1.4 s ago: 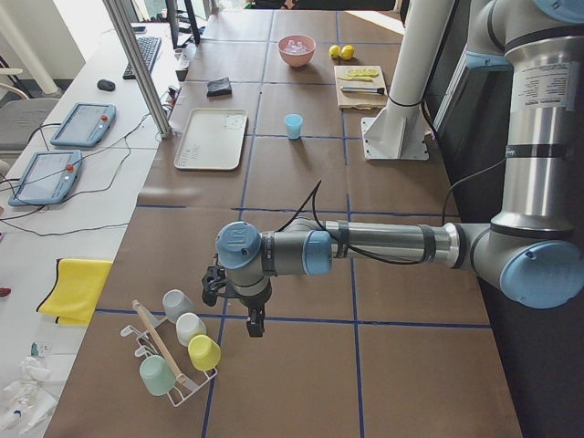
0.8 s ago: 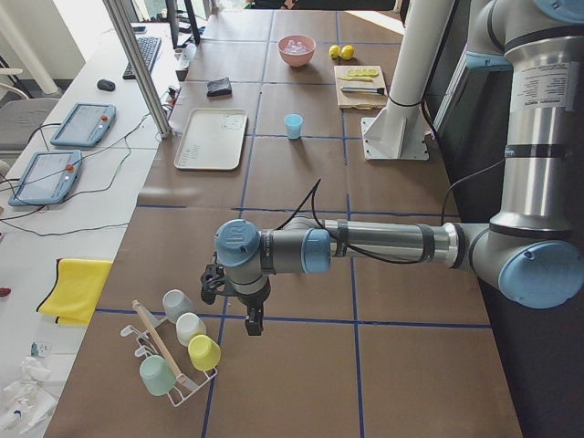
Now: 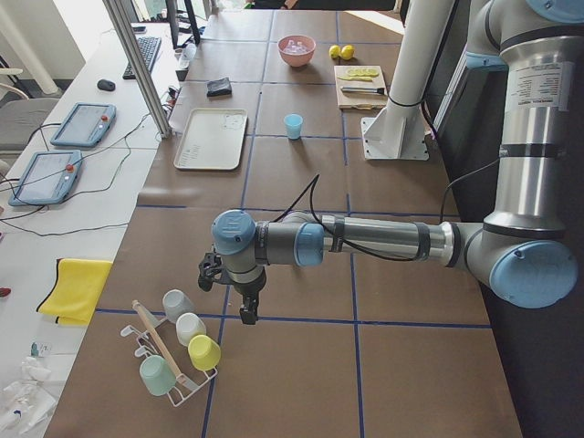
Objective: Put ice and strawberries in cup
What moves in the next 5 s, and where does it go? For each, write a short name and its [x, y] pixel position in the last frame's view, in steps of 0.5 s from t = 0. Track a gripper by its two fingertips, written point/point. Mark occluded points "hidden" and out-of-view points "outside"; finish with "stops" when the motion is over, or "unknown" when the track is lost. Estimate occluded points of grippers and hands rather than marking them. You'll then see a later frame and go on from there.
clear ice cube: [293, 46] [293, 46] [293, 46] [293, 46] [293, 46] [293, 46] [293, 46] [293, 46] [293, 46] [292, 42] [290, 33]
robot's left gripper: [256, 318]/[261, 286] [251, 314]/[258, 283] [251, 314]/[258, 283] [251, 314]/[258, 282] [250, 313]/[257, 282] [249, 312]/[257, 281] [250, 311]/[257, 280] [249, 311]/[257, 279] [249, 311]/[257, 279] [249, 310]/[257, 279] [250, 306]/[257, 274]
robot's right gripper: outside [287, 7]/[283, 1] [290, 21]/[285, 17] [294, 34]/[289, 29] [293, 38]/[288, 34] [290, 39]/[286, 35] [291, 39]/[287, 35] [293, 42]/[288, 38] [293, 43]/[289, 39] [292, 42]/[290, 41] [291, 35]/[289, 33]

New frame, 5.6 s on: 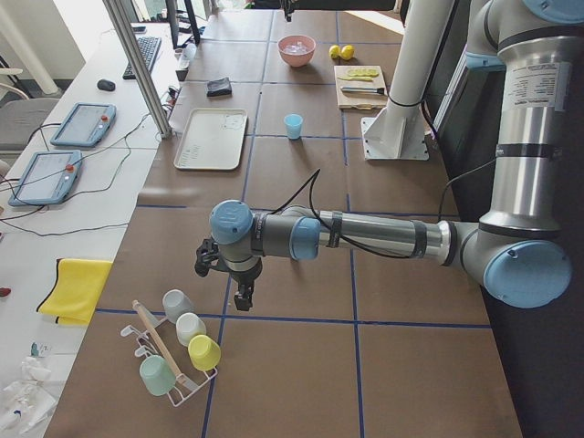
clear ice cube: [288, 22] [285, 45] [284, 70] [289, 97] [293, 114] hidden hidden hidden hidden hidden hidden
robot's right gripper: [288, 20]/[286, 19] [278, 35]/[277, 34] [283, 75]/[282, 74] [290, 109]/[289, 106] [293, 114]/[293, 112] [294, 116]/[293, 113] [291, 108]/[290, 98] [288, 70]/[285, 61] [283, 48]/[278, 39] [286, 34]/[279, 25] [290, 39]/[283, 31]

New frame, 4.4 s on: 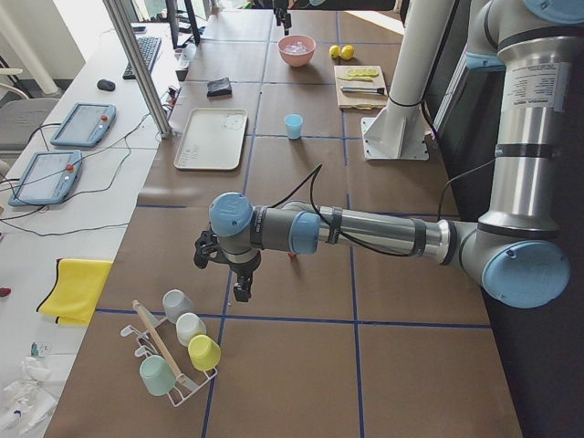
clear ice cube: [301, 47] [301, 47] [301, 47] [301, 47] [301, 47] [301, 47] [301, 47] [301, 47] [301, 47] [298, 41] [294, 32]
robot's right gripper: [285, 34]/[278, 25] [290, 38]/[283, 30] [293, 40]/[286, 32] [300, 43]/[293, 36] [303, 45]/[296, 37] [303, 46]/[296, 38] [302, 46]/[296, 39] [301, 46]/[297, 41] [300, 45]/[298, 42] [300, 39]/[298, 37] [299, 25]/[297, 22]

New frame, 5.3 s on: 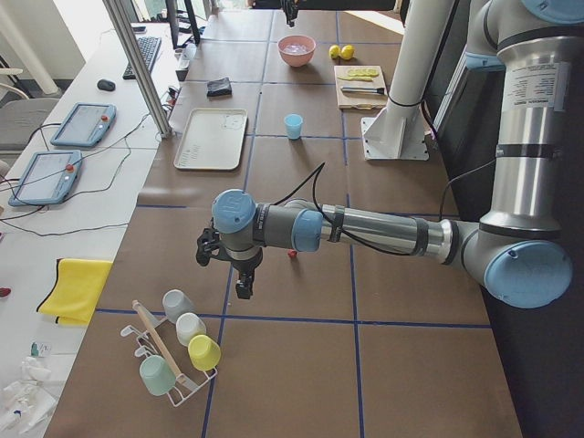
clear ice cube: [291, 26] [289, 61] [286, 95] [288, 109] [290, 117] hidden hidden hidden hidden hidden hidden
robot's right gripper: [292, 25]/[289, 22] [285, 51]/[283, 49] [284, 93]/[283, 90] [287, 115]/[286, 112] [290, 116]/[289, 112] [292, 117]/[290, 109] [293, 103]/[290, 92] [289, 67]/[285, 57] [286, 41]/[279, 31] [292, 34]/[285, 26] [295, 38]/[291, 30]

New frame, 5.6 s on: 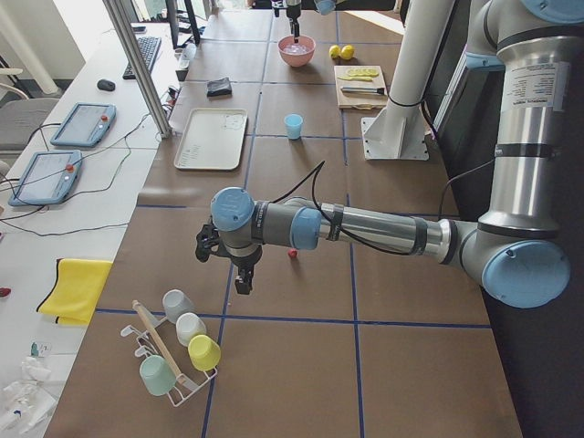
robot's right gripper: [296, 41]/[292, 32] [295, 47]/[291, 39] [295, 49]/[291, 41] [295, 49]/[292, 42] [295, 49]/[292, 43] [295, 49]/[292, 44] [295, 50]/[292, 44] [294, 50]/[292, 45] [294, 49]/[293, 46] [295, 46]/[294, 44] [294, 34]/[293, 32]

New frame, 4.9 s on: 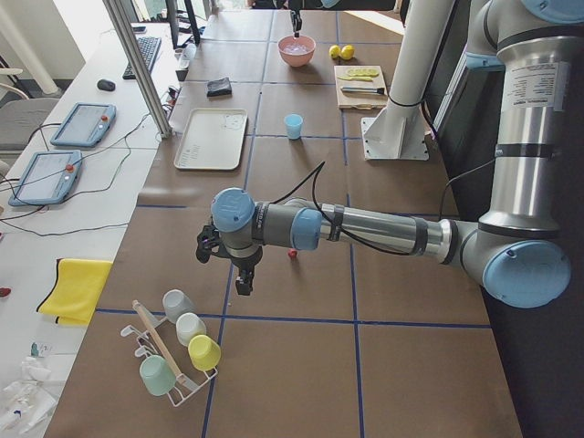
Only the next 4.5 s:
clear ice cube: [297, 36] [297, 53] [298, 69] [297, 83] [295, 97] [293, 110] hidden hidden hidden hidden
robot's left gripper: [250, 289]/[256, 258] [256, 281]/[261, 252] [266, 263]/[268, 237] [271, 256]/[273, 232] [272, 254]/[273, 230] [273, 254]/[274, 230] [273, 254]/[274, 230] [274, 254]/[275, 230] [277, 253]/[278, 230] [289, 257]/[289, 235]
robot's right gripper: [296, 36]/[295, 34] [290, 39]/[289, 37] [295, 61]/[294, 59] [299, 86]/[299, 84] [295, 102]/[295, 99] [292, 111]/[291, 108] [292, 115]/[292, 112] [293, 115]/[292, 105] [292, 102]/[290, 91] [286, 82]/[284, 71]

